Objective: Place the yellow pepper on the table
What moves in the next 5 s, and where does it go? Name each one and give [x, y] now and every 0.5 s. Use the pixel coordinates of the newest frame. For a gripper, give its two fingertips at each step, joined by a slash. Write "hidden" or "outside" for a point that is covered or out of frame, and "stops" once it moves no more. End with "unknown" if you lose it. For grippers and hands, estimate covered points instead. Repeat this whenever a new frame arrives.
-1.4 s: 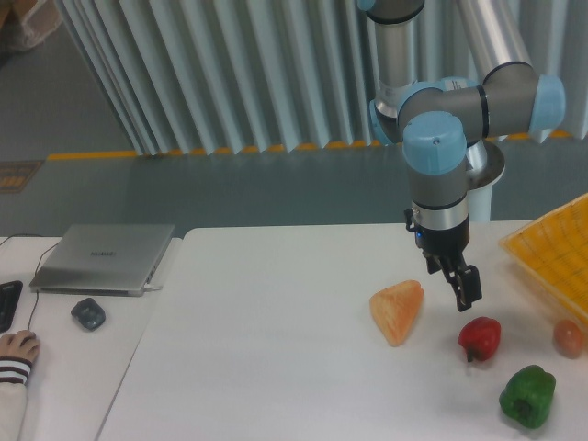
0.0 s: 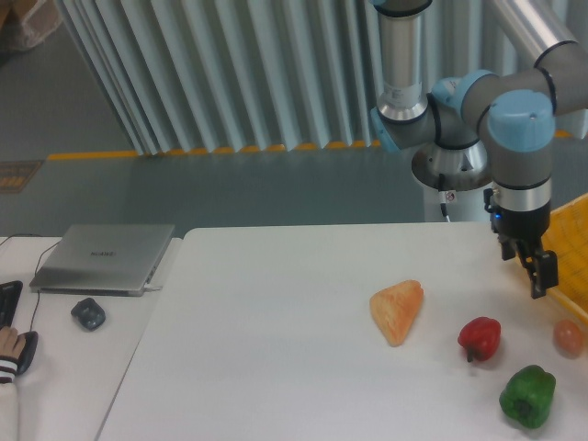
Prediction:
gripper: [534, 297]/[506, 263] [585, 292]/[566, 253] outside outside outside outside outside outside outside outside outside/[578, 254]

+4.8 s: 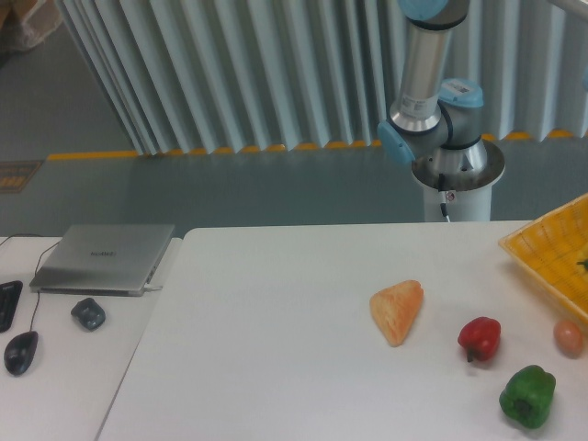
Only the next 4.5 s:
yellow bell pepper: [586, 264] [529, 286] [478, 308] [426, 331] [414, 344] [414, 354] stops
gripper: outside [539, 295]/[522, 274] [483, 334]/[462, 317] [440, 341]/[423, 324] [422, 348]/[406, 330] [438, 352]/[408, 320] [449, 343]/[418, 312] [516, 321]/[482, 287] outside/[556, 271] outside

